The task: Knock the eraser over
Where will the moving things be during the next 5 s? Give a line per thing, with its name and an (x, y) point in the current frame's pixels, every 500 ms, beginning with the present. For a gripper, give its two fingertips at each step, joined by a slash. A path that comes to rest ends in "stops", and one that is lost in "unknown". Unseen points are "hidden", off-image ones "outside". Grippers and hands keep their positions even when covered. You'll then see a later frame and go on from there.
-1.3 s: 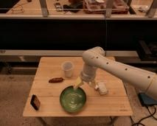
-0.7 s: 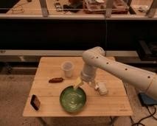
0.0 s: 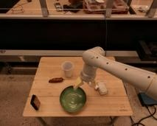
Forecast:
black rectangular eraser: (35, 102) (35, 102) (35, 102) (35, 102) (35, 102) (35, 102) (35, 102) (35, 102) (35, 102) (35, 100) (40, 92)
robot's right gripper: (92, 87)/(76, 90) (92, 87)/(76, 90) (89, 88)/(73, 91) (71, 102)/(61, 104) (56, 123)/(55, 123) (56, 123)/(54, 124) outside outside outside (23, 113)/(21, 113) (25, 92)/(24, 91)

